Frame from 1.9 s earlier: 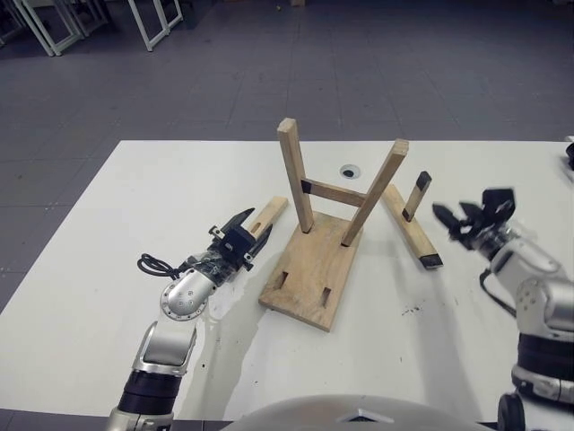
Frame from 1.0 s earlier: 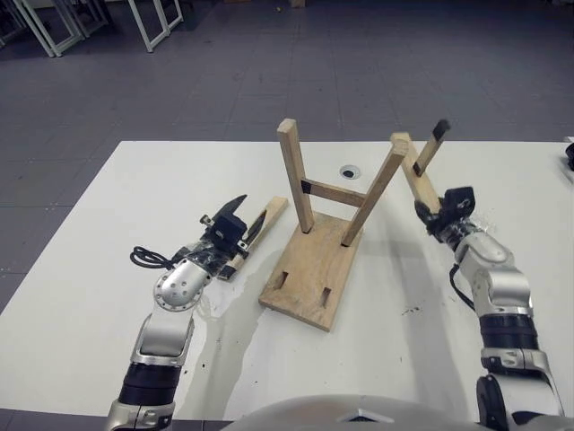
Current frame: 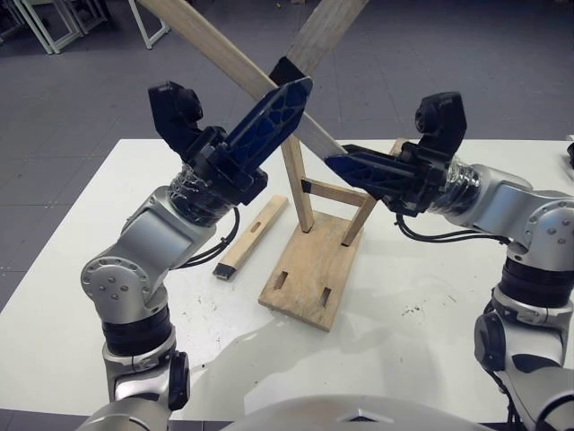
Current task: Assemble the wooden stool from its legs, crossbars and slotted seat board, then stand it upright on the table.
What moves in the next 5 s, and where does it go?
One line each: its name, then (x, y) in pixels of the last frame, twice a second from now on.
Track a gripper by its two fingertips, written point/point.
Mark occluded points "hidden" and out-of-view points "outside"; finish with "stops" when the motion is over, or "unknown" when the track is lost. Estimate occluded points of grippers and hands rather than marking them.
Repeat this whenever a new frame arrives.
wooden seat board with two joined legs: (324, 232) (324, 232) (324, 232) (326, 228) (332, 220) (335, 216) (335, 217) (328, 212) (323, 208) stops
wooden leg with crossbar: (262, 69) (231, 81) (205, 108) (234, 172) (278, 204) (300, 225) (305, 235) (312, 239) (325, 240) (332, 239) (332, 239)
left gripper: (300, 82)/(312, 79) (274, 103)/(286, 100) (236, 123)/(249, 125) (249, 185)/(264, 198) (282, 211)/(296, 230) (298, 228)/(312, 251) (302, 236)/(315, 261) (311, 239)/(319, 262) (302, 233)/(309, 264) (261, 232)/(277, 260) (220, 249)/(243, 257)
right gripper: (325, 160)/(342, 145) (328, 190)/(336, 172) (330, 244)/(328, 220) (332, 293)/(327, 262) (349, 274)/(338, 245) (372, 268)/(359, 239) (389, 272)/(378, 242) (391, 279)/(382, 249) stops

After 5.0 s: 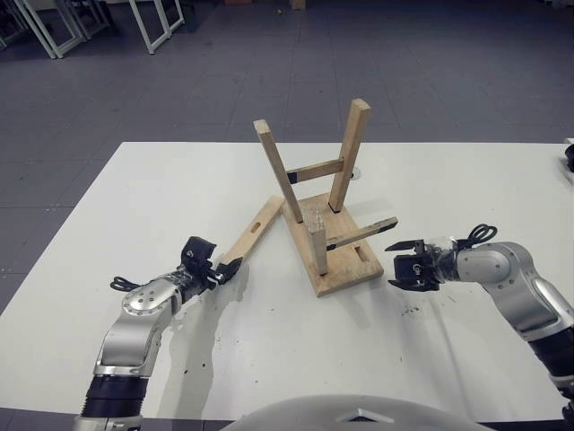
wooden leg with crossbar: (332, 239) (332, 239) (332, 239) (332, 239) (332, 239) (332, 239) (332, 239) (277, 232) (267, 229) (268, 227) (273, 228)
slotted wooden leg: (251, 236) (240, 228) (238, 116) (315, 80) (356, 81) (389, 65) (416, 177) (380, 217) (365, 219) (358, 225) (361, 234)
left gripper: (222, 251)/(243, 258) (218, 247)/(238, 253) (218, 165)/(240, 172) (262, 152)/(287, 170) (282, 151)/(300, 173) (254, 134)/(268, 151) (226, 190)/(248, 200) (212, 194)/(232, 206) (212, 193)/(232, 206) (214, 192)/(234, 205) (207, 183)/(231, 195)
right gripper: (388, 281)/(385, 250) (394, 266)/(398, 233) (372, 168)/(384, 149) (326, 116)/(328, 109) (312, 105)/(309, 99) (343, 88)/(350, 82) (388, 206)/(393, 191) (352, 245)/(359, 231) (337, 248)/(343, 232) (330, 253)/(335, 233) (332, 258)/(338, 238)

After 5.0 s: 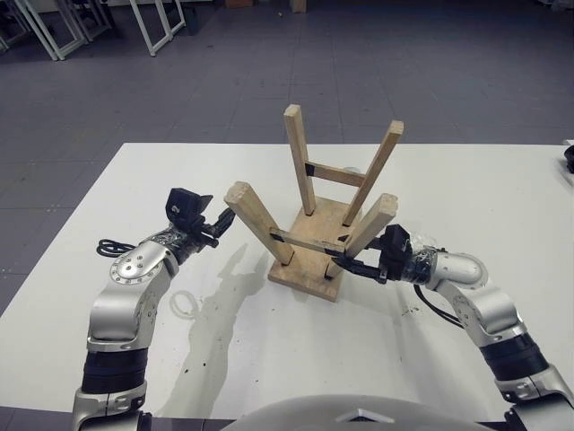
wooden seat board with two joined legs: (326, 212) (326, 209) (322, 207) (330, 205) (331, 205) (326, 205) (322, 206) (318, 206) (317, 203) (316, 200) (314, 197)
wooden leg with crossbar: (273, 228) (272, 224) (268, 221) (275, 217) (276, 217) (272, 219) (268, 221) (265, 221) (265, 219) stops
slotted wooden leg: (361, 234) (361, 232) (357, 229) (356, 226) (355, 226) (353, 230) (351, 235) (348, 237) (343, 235) (339, 233) (344, 227)
left gripper: (213, 196)/(235, 207) (115, 7)/(177, 32) (326, 223)/(317, 262) (334, 233)/(329, 254) (334, 233)/(337, 247) (332, 236)/(335, 248) (330, 238)/(333, 248) (328, 239)/(331, 248) (325, 237)/(327, 246) (323, 234)/(324, 243) (258, 191)/(268, 203)
right gripper: (332, 259)/(338, 238) (329, 256)/(336, 235) (327, 253)/(334, 233) (327, 251)/(335, 231) (327, 251)/(335, 231) (325, 254)/(334, 234) (322, 258)/(333, 237) (320, 261)/(332, 239) (319, 259)/(330, 237) (317, 257)/(329, 235) (331, 259)/(341, 236)

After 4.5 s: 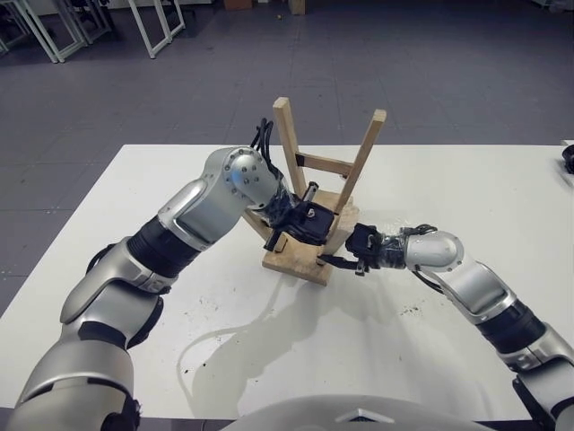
wooden seat board with two joined legs: (316, 200) (314, 197) (313, 194) (312, 192) (312, 192) (319, 199) (327, 208) (318, 206) (310, 205) (314, 235) (321, 273)
wooden leg with crossbar: (265, 216) (267, 215) (269, 214) (270, 213) (270, 213) (260, 206) (244, 198) (244, 204) (244, 210) (252, 216) (263, 222)
slotted wooden leg: (339, 233) (344, 227) (349, 221) (352, 218) (352, 219) (326, 229) (284, 231) (273, 199) (263, 167) (268, 202) (277, 254)
left gripper: (323, 234)/(324, 243) (258, 191)/(268, 203) (193, 147)/(213, 163) (168, 147)/(192, 163) (192, 189)/(212, 200) (163, 162)/(188, 176) (135, 130)/(163, 149) (185, 162)/(202, 183) (236, 195)/(241, 218) (248, 190)/(252, 199) (250, 177)/(256, 168)
right gripper: (317, 257)/(329, 235) (331, 259)/(341, 236) (345, 262)/(353, 236) (344, 206)/(355, 177) (327, 117)/(343, 87) (317, 163)/(329, 133) (318, 238)/(325, 204) (335, 236)/(343, 206) (352, 234)/(361, 207) (355, 213)/(359, 202) (355, 188)/(353, 195)

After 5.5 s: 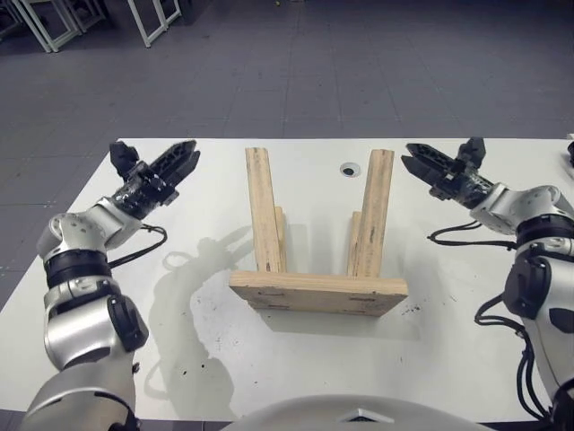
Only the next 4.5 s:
wooden seat board with two joined legs: (327, 268) (327, 268) (327, 268) (315, 262) (299, 198) (297, 163) (291, 153) (287, 146) stops
wooden leg with crossbar: (266, 217) (266, 217) (266, 217) (252, 218) (238, 181) (240, 183) (238, 172) (237, 165) stops
slotted wooden leg: (280, 251) (280, 251) (280, 251) (268, 255) (245, 236) (258, 219) (248, 206) (241, 198) stops
left gripper: (196, 141)/(200, 152) (225, 274)/(231, 311) (248, 270)/(257, 313) (248, 281)/(257, 306) (231, 181)/(238, 174) (246, 140)/(250, 126) (191, 119)/(208, 133) (166, 129)/(192, 149) (182, 173)/(217, 172) (193, 166)/(239, 171)
right gripper: (406, 145)/(401, 157) (413, 275)/(413, 261) (384, 313)/(387, 286) (365, 300)/(370, 277) (375, 191)/(381, 197) (337, 119)/(343, 133) (376, 107)/(375, 135) (395, 121)/(405, 143) (383, 164)/(425, 158) (373, 166)/(419, 158)

